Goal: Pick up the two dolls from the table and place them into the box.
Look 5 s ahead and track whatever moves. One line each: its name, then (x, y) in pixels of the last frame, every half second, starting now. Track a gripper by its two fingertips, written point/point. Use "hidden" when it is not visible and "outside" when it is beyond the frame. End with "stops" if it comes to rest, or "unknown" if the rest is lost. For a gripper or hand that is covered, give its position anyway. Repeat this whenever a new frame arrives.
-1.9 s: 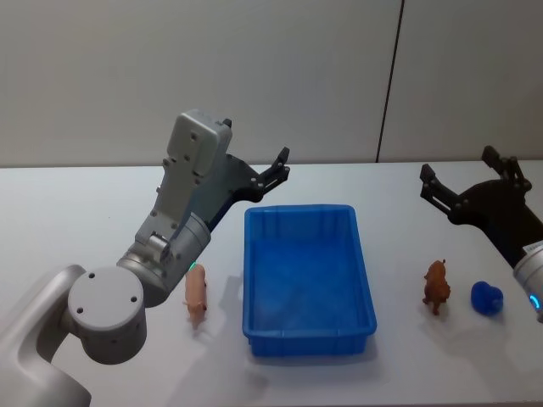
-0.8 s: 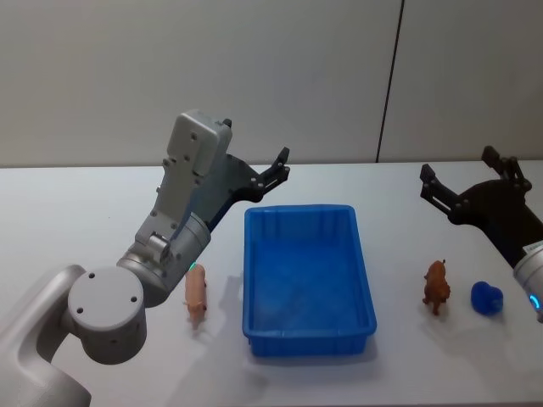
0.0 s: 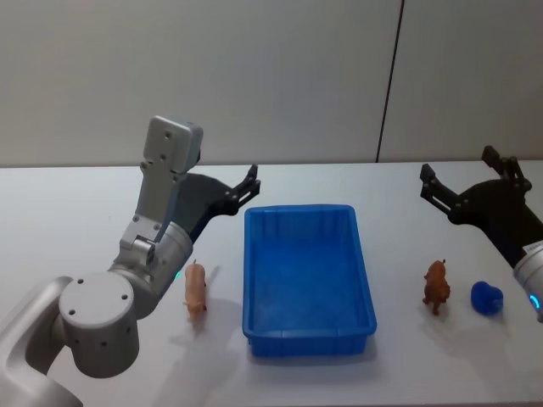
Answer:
pink toy pig: (196, 293) (196, 293) (196, 293) (196, 293) (196, 293) (196, 293) (193, 292) (188, 291) (189, 266) (208, 223) (240, 179)
left gripper: (193, 144)/(255, 166) (183, 178)/(240, 190) (178, 207)/(233, 216) (173, 237)/(225, 243) (169, 261)/(221, 266) (172, 270)/(218, 274) (181, 273)/(210, 276) (181, 273)/(205, 276) (182, 249)/(206, 254) (202, 205)/(227, 211) (235, 160)/(261, 169)

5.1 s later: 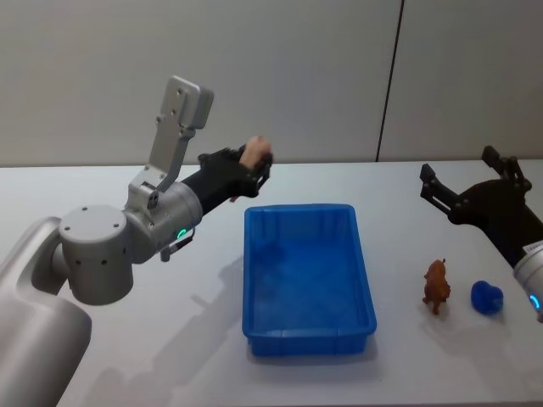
pink toy pig: (249, 167) (288, 242) (301, 251) stops
brown toy lion: (436, 287) (436, 287) (436, 287) (436, 287) (436, 287) (436, 287) (436, 287) (436, 287) (436, 287) (437, 287) (430, 272)
left gripper: (243, 148)/(270, 158) (279, 136)/(312, 153) (275, 134)/(318, 157) (238, 133)/(285, 154) (188, 130)/(241, 151) (142, 130)/(200, 148) (102, 133)/(163, 147) (61, 136)/(125, 147) (50, 137)/(115, 148) (46, 138)/(112, 150) (44, 138)/(110, 151)
right gripper: (425, 166)/(487, 148) (425, 166)/(487, 148) (425, 166)/(487, 148) (427, 172)/(489, 154) (433, 185)/(494, 170) (434, 206)/(494, 192) (428, 237)/(485, 223) (423, 268)/(477, 255) (421, 277)/(465, 266) (420, 281)/(453, 272) (414, 268)/(440, 260)

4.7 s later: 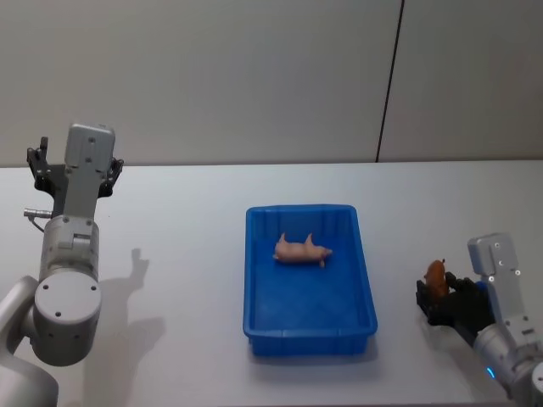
brown toy lion: (437, 287) (426, 262) (400, 257) (351, 282) (302, 308) (303, 302) (302, 307) stops
right gripper: (420, 282)/(448, 274) (409, 259)/(435, 251) (388, 241)/(416, 229) (349, 229)/(387, 211) (311, 218)/(358, 193) (354, 219)/(406, 199) (403, 222)/(460, 209) (456, 250)/(506, 239) (497, 274)/(540, 266) (489, 283)/(524, 275) (482, 291)/(508, 284)

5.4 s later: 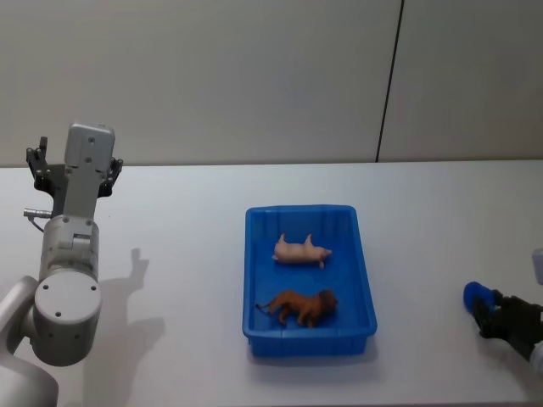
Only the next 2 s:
blue toy duck: (478, 298) (462, 270) (417, 231) (359, 220) (324, 214)
right gripper: (476, 298)/(495, 292) (463, 269)/(479, 264) (420, 232)/(437, 230) (361, 222)/(377, 213) (325, 216)/(341, 203)

